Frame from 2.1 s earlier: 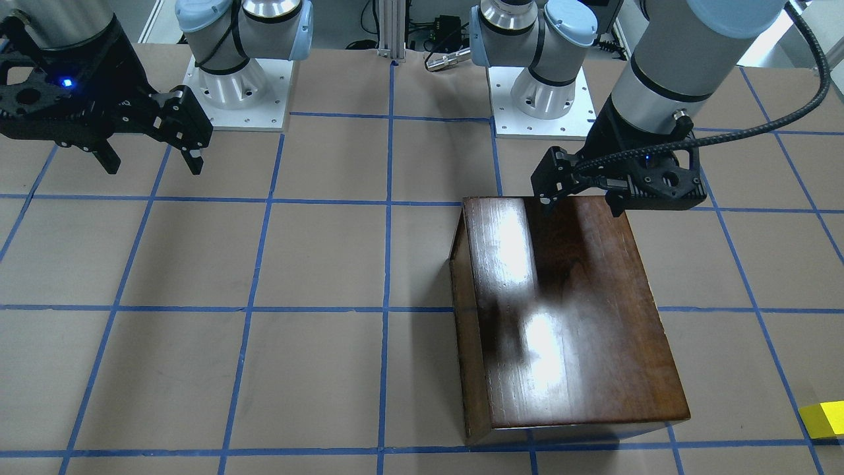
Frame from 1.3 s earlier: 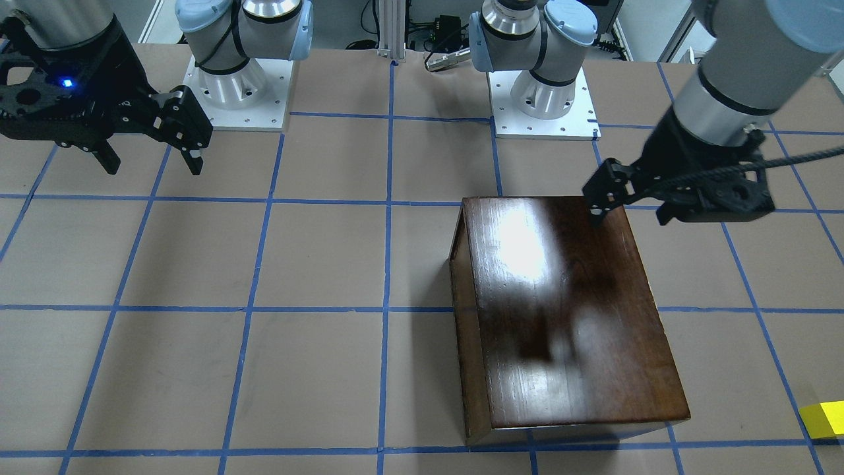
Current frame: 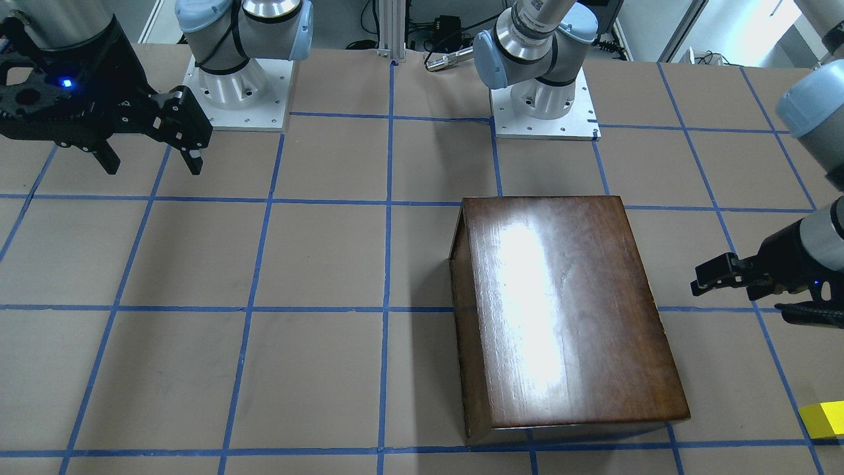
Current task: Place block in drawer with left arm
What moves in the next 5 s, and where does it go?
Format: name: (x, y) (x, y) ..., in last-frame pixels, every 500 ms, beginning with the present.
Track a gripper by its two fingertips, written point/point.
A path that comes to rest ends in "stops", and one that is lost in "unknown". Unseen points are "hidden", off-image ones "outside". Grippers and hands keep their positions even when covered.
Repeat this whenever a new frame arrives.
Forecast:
light wooden drawer with dark front: (571, 307) (571, 307) (571, 307) (571, 307) (571, 307) (571, 307) (584, 307) (597, 307) (611, 307) (625, 307) (637, 307)
robot's left gripper: (738, 301)/(688, 296) (715, 309)/(669, 303) (695, 312)/(652, 304) (686, 311)/(645, 304) (683, 315)/(642, 308) (684, 318)/(644, 310) (698, 320)/(656, 314) (722, 316)/(682, 312) (733, 311)/(695, 309) (742, 308)/(704, 307) (755, 302)/(719, 303)

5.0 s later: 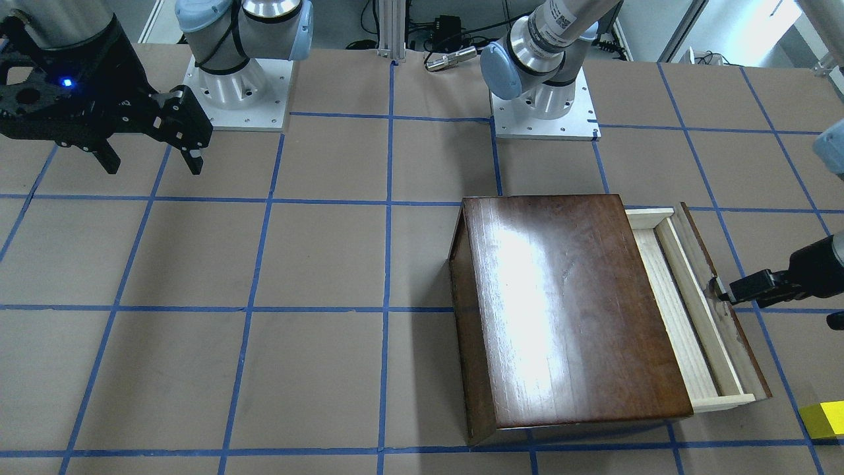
robot's left gripper: (754, 303)/(718, 303) (760, 300)/(725, 301) (761, 299)/(726, 300) (762, 296)/(727, 297) (797, 284)/(759, 285) (836, 299)/(790, 293) outside/(827, 303) outside outside outside outside/(834, 365)

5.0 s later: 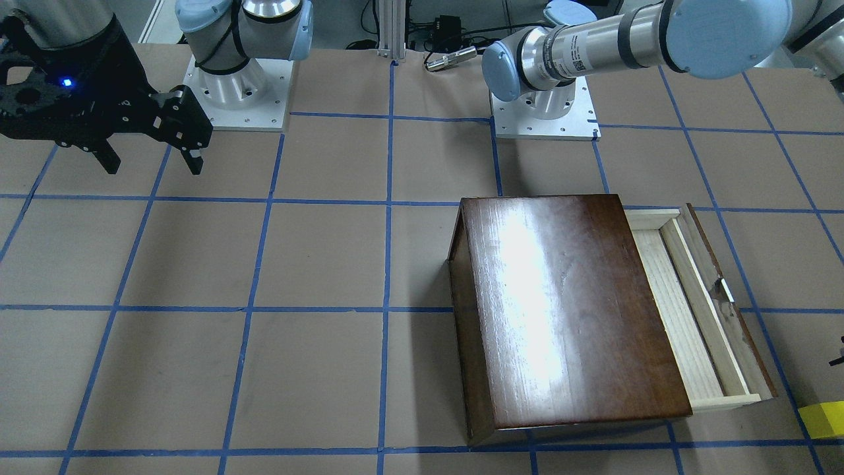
yellow block: (826, 420) (826, 420) (826, 420) (824, 419) (823, 418) (824, 418) (819, 386) (813, 350) (772, 322) (710, 299) (684, 294)
robot's left gripper: outside/(834, 364) outside/(827, 380) outside/(819, 388) (836, 444)/(808, 392) (824, 435)/(806, 402) (824, 434)/(808, 405) (837, 422)/(819, 391) (828, 380)/(810, 346) (766, 325)/(748, 292) (701, 310)/(687, 278) (678, 314)/(668, 285)

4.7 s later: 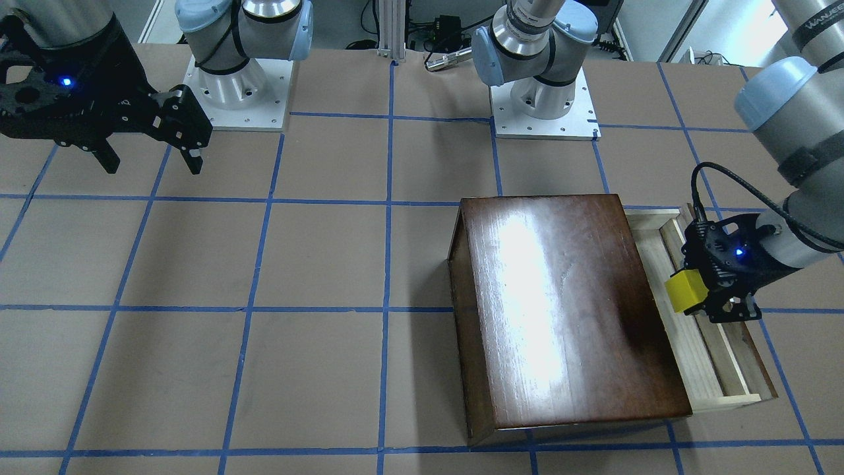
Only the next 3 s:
yellow block: (687, 290) (682, 295) (678, 301) stops
robot's left gripper: (687, 310)/(675, 280) (678, 316)/(667, 286) (672, 316)/(662, 287) (679, 322)/(663, 275) (710, 304)/(679, 256) (700, 270)/(652, 228) (654, 240)/(595, 211)

